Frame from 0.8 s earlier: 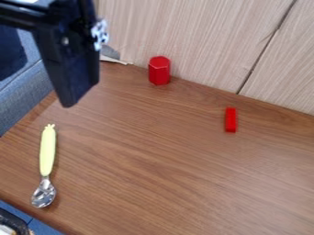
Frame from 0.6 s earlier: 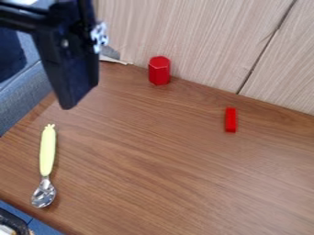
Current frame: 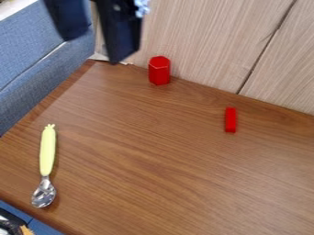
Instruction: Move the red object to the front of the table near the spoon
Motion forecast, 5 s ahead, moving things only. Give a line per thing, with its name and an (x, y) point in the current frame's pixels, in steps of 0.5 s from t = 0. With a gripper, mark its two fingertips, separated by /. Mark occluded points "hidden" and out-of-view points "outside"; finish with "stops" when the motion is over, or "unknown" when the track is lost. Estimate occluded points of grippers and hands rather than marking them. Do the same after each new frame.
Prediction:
red rectangular block: (231, 120) (231, 120) (231, 120) (231, 120) (231, 120) (232, 120) (233, 121) (224, 93) (196, 81) (165, 128) (140, 173)
black robot gripper: (68, 39)/(113, 63) (135, 46)/(173, 69) (182, 64)/(216, 84) (198, 94)/(231, 109) (208, 106)/(237, 118) (218, 112)/(238, 122) (228, 117)/(239, 125) (220, 90)/(232, 97) (193, 77)/(205, 84) (161, 123)/(173, 133) (139, 170)/(148, 180)

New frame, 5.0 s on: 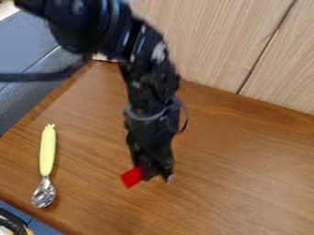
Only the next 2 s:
red rectangular block: (140, 173) (125, 199) (120, 206) stops
black robot gripper: (139, 170)/(148, 180) (125, 195)/(131, 206) (120, 202)/(125, 214) (123, 172)/(134, 197) (124, 154)/(139, 186)

